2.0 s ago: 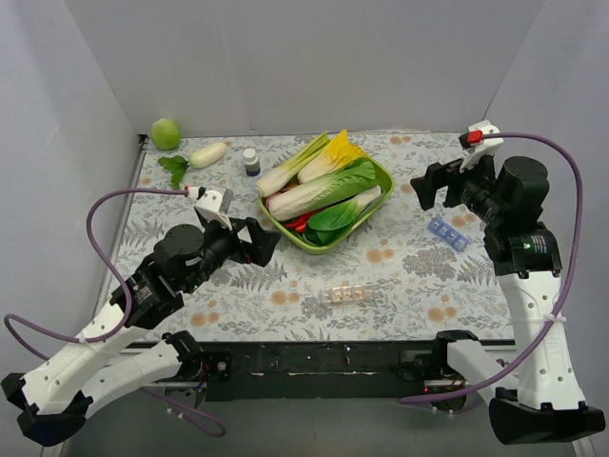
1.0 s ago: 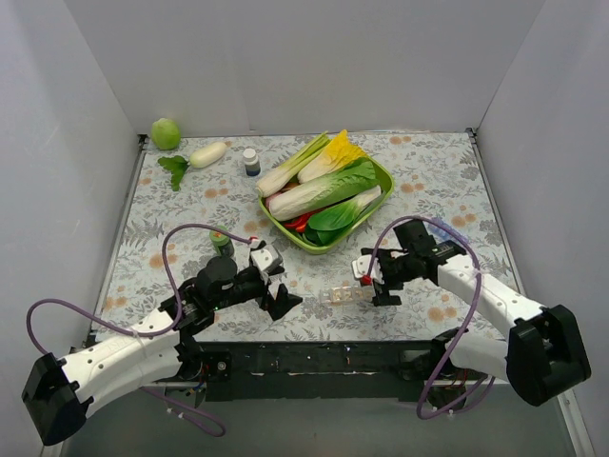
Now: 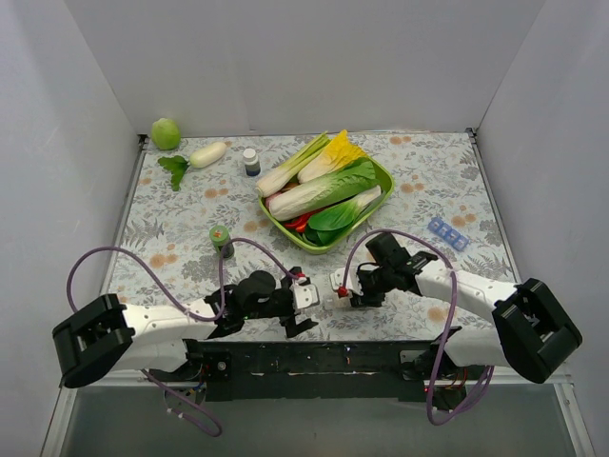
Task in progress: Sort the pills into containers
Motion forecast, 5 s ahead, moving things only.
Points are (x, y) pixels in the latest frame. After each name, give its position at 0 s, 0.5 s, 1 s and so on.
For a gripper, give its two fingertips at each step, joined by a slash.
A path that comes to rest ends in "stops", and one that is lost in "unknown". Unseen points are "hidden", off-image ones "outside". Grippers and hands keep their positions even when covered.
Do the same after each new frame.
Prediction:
robot's left gripper: (311, 289)/(318, 323) (328, 289)/(334, 317) (331, 293)/(336, 314) (328, 292)/(334, 316) (327, 293)/(332, 316) (328, 299)/(331, 313) (327, 300)/(332, 313) (327, 298)/(333, 310) (323, 296)/(331, 308) (319, 293)/(329, 303) (315, 289)/(327, 295)

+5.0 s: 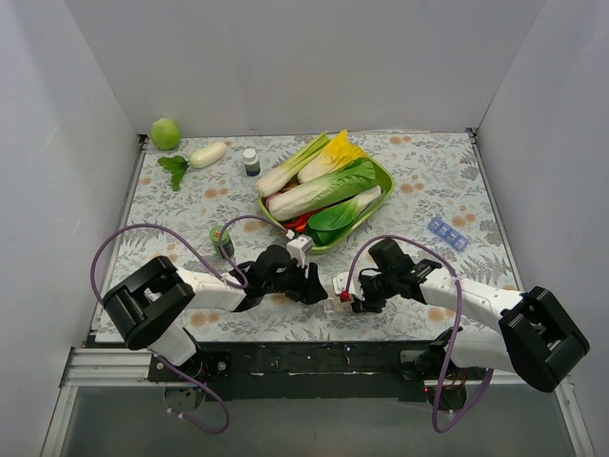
robot's left gripper: (315, 289)/(327, 295) (315, 287)/(329, 292) (316, 288)/(329, 291) (320, 286)/(331, 288) (323, 282)/(332, 282) (318, 280)/(333, 278) (317, 281)/(318, 281) (337, 281)/(338, 282) (338, 295)/(339, 295) (336, 291)/(337, 291) (318, 277)/(329, 278)
robot's right gripper: (354, 310)/(350, 296) (355, 317)/(350, 291) (348, 308)/(342, 282) (361, 317)/(358, 293) stops

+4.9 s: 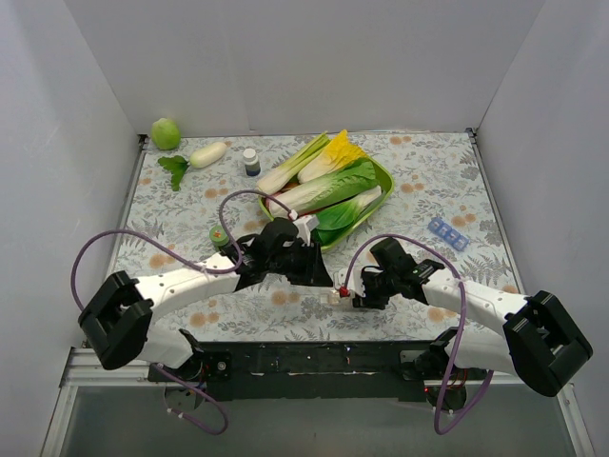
white pill bottle with dark label: (251, 164) (251, 164) (251, 164) (252, 164) (254, 160) (251, 143) (274, 160) (317, 202) (331, 213) (338, 241) (346, 271)
white bottle cap: (249, 154) hidden (249, 154) hidden hidden hidden hidden (314, 200) hidden (324, 238) (331, 269)
robot's left gripper: (325, 282)/(332, 283) (267, 211)/(295, 210) (221, 178)/(247, 169) (239, 158)/(264, 155) (246, 163)/(260, 163) (235, 145)/(251, 143) (283, 187)/(294, 185) (318, 214)/(327, 212) (325, 219)/(333, 216) (307, 230)/(320, 236) (301, 252)/(306, 290)
robot's right gripper: (359, 305)/(357, 291) (363, 314)/(358, 283) (365, 295)/(364, 263) (362, 288)/(364, 257) (362, 291)/(362, 260) (362, 293)/(362, 262) (343, 223)/(348, 188) (329, 235)/(336, 205) (326, 229)/(330, 215) (335, 255)/(334, 235) (346, 285)/(340, 264)

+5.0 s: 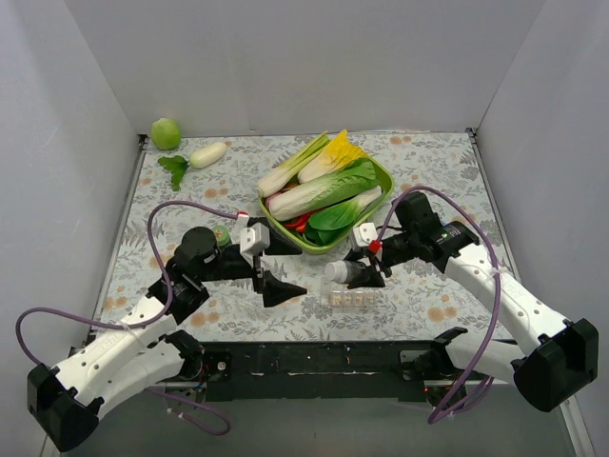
robot's left gripper: (302, 252)/(307, 291) (329, 261)/(334, 300) (332, 263)/(337, 286) (332, 270)/(338, 280) (325, 265)/(334, 258) (308, 267)/(327, 269) (312, 264)/(321, 300) (332, 265)/(336, 301) (338, 272)/(341, 284) (330, 267)/(339, 265) (314, 264)/(338, 256)

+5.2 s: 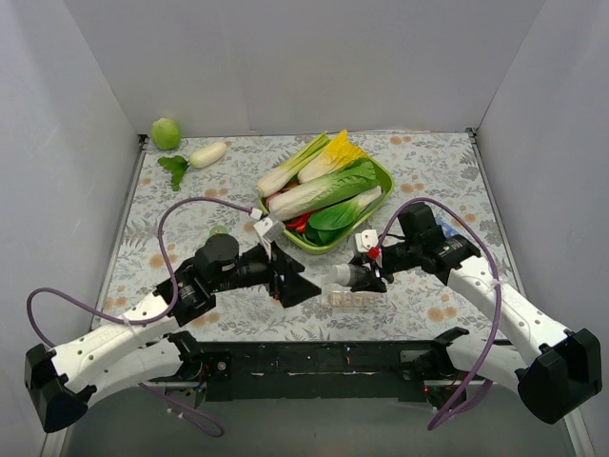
robot's left gripper: (305, 267)/(322, 288) (319, 260)/(328, 298) (338, 272)/(341, 293) (336, 274)/(344, 282) (332, 274)/(346, 263) (311, 272)/(330, 281) (321, 254)/(329, 293) (336, 257)/(340, 288) (338, 270)/(341, 285) (327, 273)/(334, 274) (300, 271)/(310, 266)

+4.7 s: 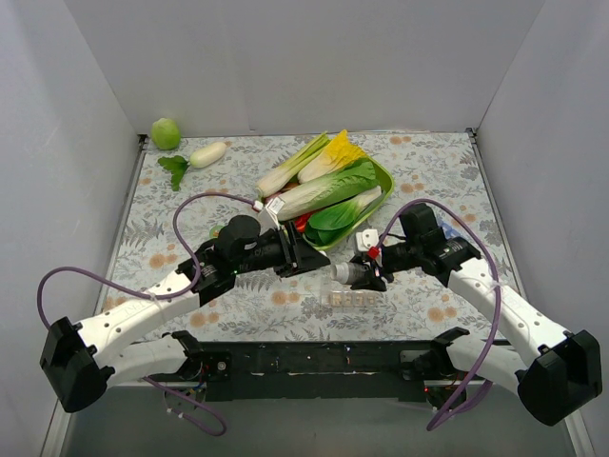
white pill bottle with dark label: (349, 273) (351, 274) (352, 272) (351, 273) (351, 274) (352, 274) (352, 274) (352, 272) (358, 257) (424, 135) (455, 112)
robot's left gripper: (321, 265)/(329, 261) (260, 290)/(272, 284) (229, 293)/(253, 276) (282, 268)/(300, 268) (331, 274)/(349, 277) (341, 271)/(355, 270) (343, 272)/(354, 269) (344, 272)/(355, 267) (324, 254)/(344, 249) (263, 228)/(288, 233) (261, 243)/(288, 251)
robot's right gripper: (350, 285)/(347, 265) (351, 287)/(349, 266) (353, 284)/(351, 264) (351, 286)/(349, 266) (350, 286)/(348, 266) (350, 286)/(348, 266) (350, 287)/(349, 268) (349, 285)/(347, 265) (354, 272)/(353, 253) (422, 135)/(435, 122) (412, 141)/(430, 115)

